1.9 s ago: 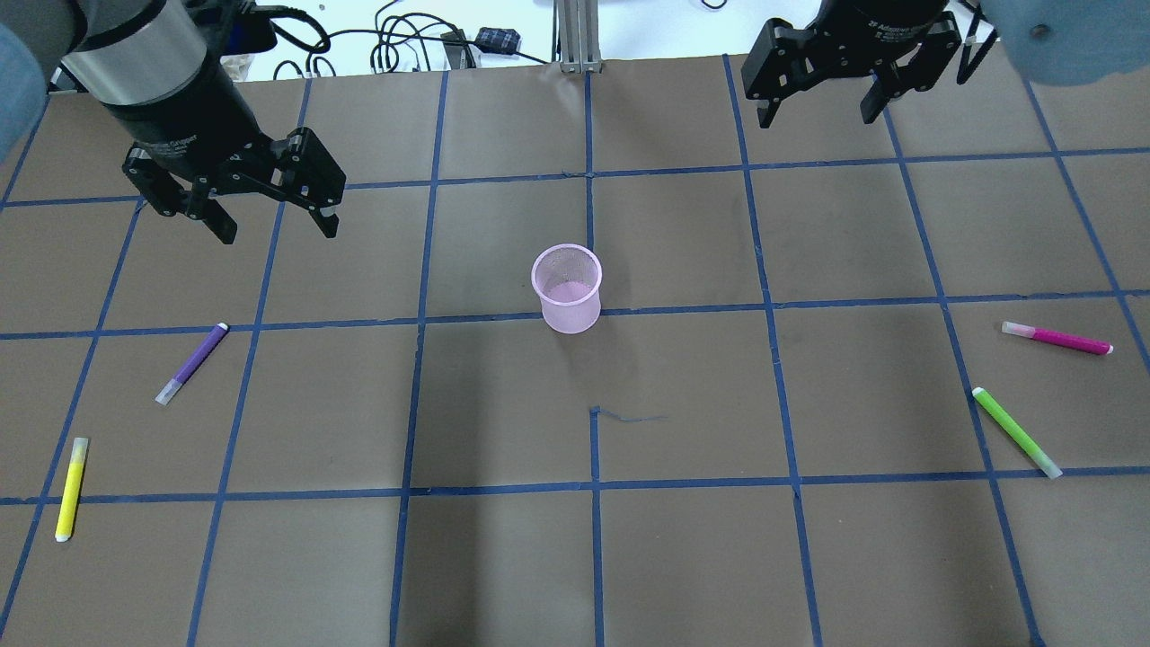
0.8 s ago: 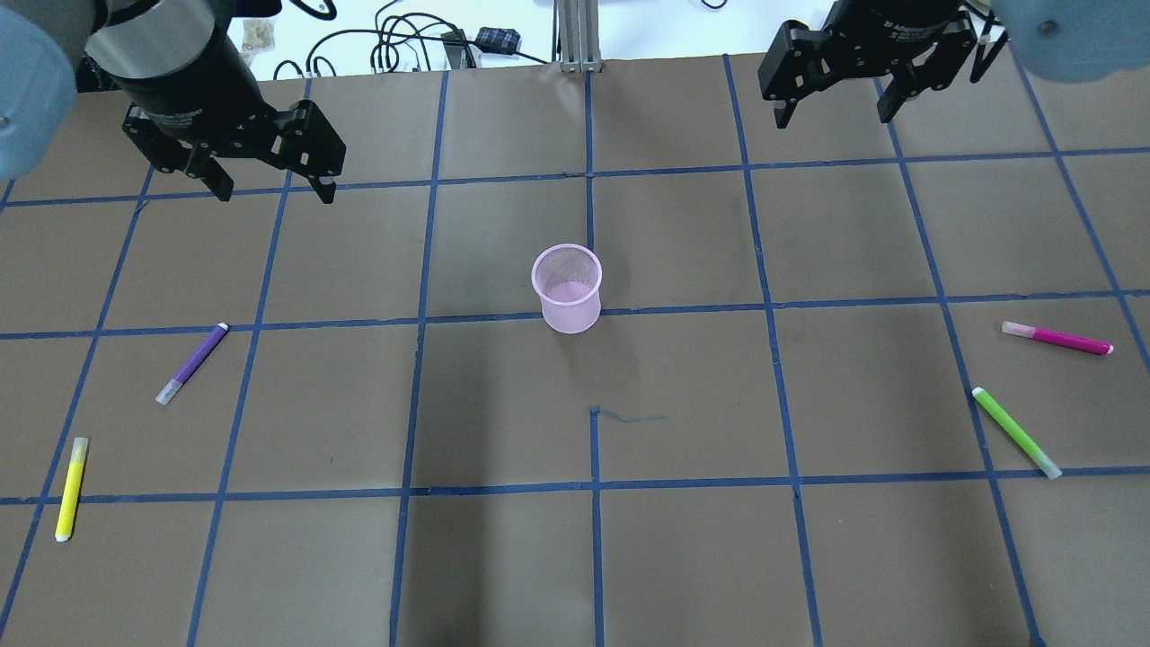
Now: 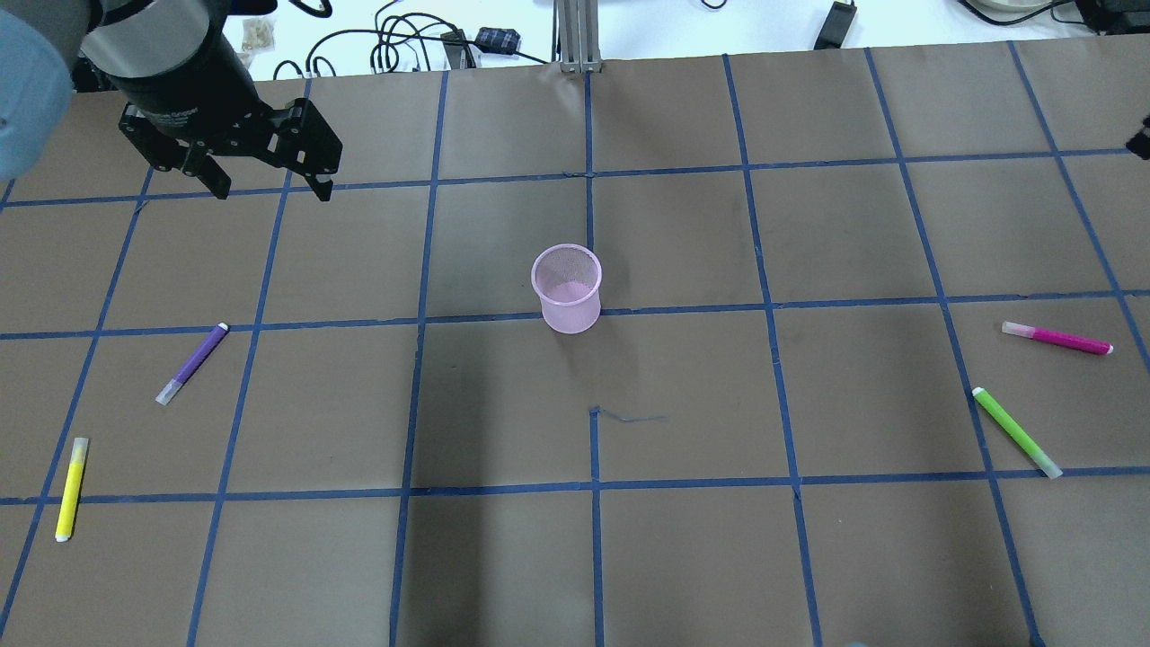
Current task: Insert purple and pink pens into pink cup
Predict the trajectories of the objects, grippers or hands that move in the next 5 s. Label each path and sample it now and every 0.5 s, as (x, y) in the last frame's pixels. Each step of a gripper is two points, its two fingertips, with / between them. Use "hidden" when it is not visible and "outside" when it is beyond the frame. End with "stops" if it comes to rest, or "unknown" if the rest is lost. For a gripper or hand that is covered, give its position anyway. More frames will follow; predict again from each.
pink pen: (1057, 338) (1057, 338) (1057, 338) (1057, 338) (1057, 338) (1057, 338) (1057, 343) (1057, 345) (1058, 316) (1012, 264) (864, 222)
robot's left gripper: (233, 192)/(326, 193) (230, 192)/(322, 194) (222, 213)/(307, 216) (168, 249)/(241, 256) (144, 283)/(205, 297) (174, 298)/(222, 319) (178, 313)/(221, 338) (183, 319)/(223, 343) (185, 320)/(224, 345) (189, 321)/(227, 344) (199, 329)/(227, 346)
robot's right gripper: (1148, 145)/outside outside outside (1141, 363)/(1140, 312) (1127, 370)/(1125, 320) (1118, 369)/(1115, 327) (1114, 367)/(1112, 332) (1114, 356)/(1114, 343) (1133, 333)/(1132, 320) (1076, 270)/(1076, 258) (887, 199)/(890, 188)

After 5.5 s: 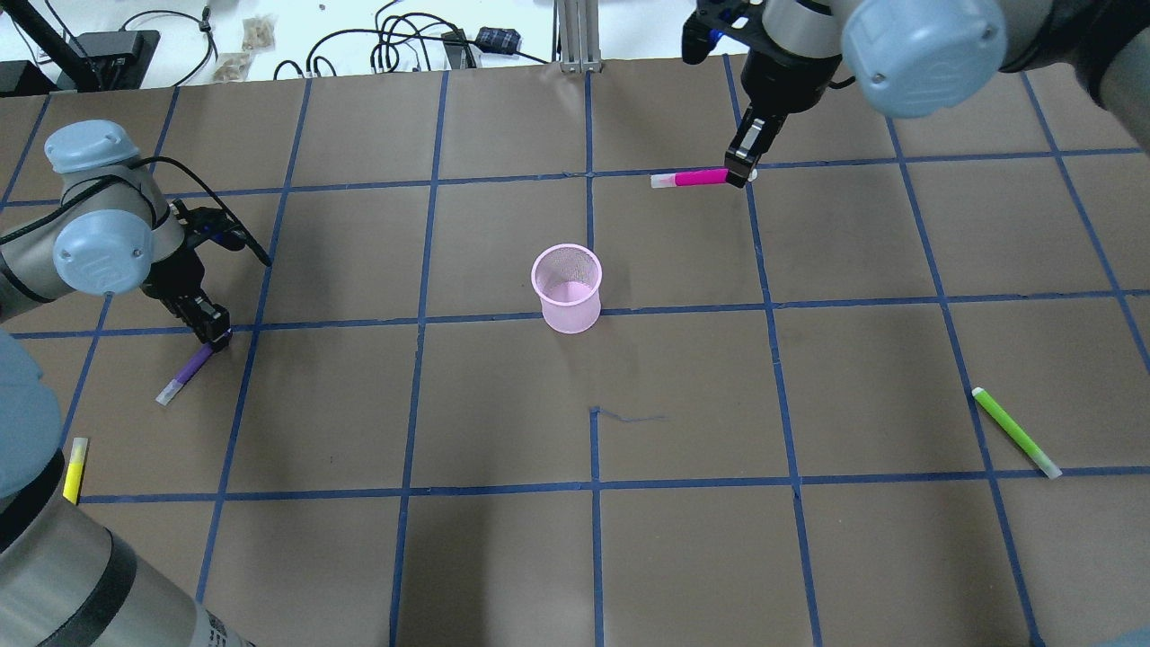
purple pen: (192, 363) (194, 357) (197, 336) (222, 277) (249, 235) (364, 203) (486, 181) (546, 190) (554, 219) (557, 246) (560, 268)
pink pen: (703, 176) (631, 221) (602, 250) (590, 273) (576, 285) stops
robot's left gripper: (209, 339)/(224, 348) (212, 332)/(219, 336) (221, 290)/(229, 295) (240, 239)/(248, 244) (253, 205)/(261, 210) (366, 161)/(377, 165) (492, 136)/(504, 136) (539, 155)/(550, 154) (549, 183)/(560, 182) (551, 218)/(563, 218) (522, 212)/(572, 210)
robot's right gripper: (739, 183)/(746, 172) (657, 229)/(663, 217) (632, 263)/(638, 250) (634, 274)/(640, 262) (612, 246)/(644, 200) (708, 159)/(777, 118) (795, 153)/(884, 130) stops

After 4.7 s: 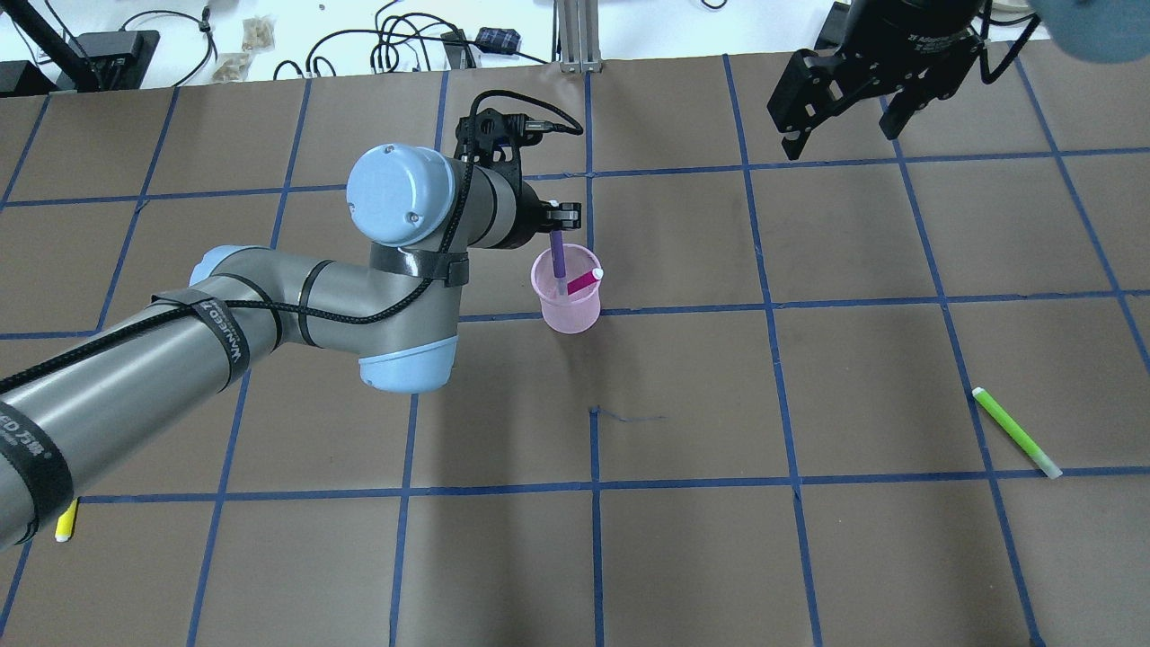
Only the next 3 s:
robot's left gripper: (546, 222)/(566, 221) (500, 197)/(564, 191) (395, 168)/(464, 154) (276, 208)/(359, 197) (260, 212)/(349, 205) (258, 219)/(347, 217) (257, 216)/(346, 216)

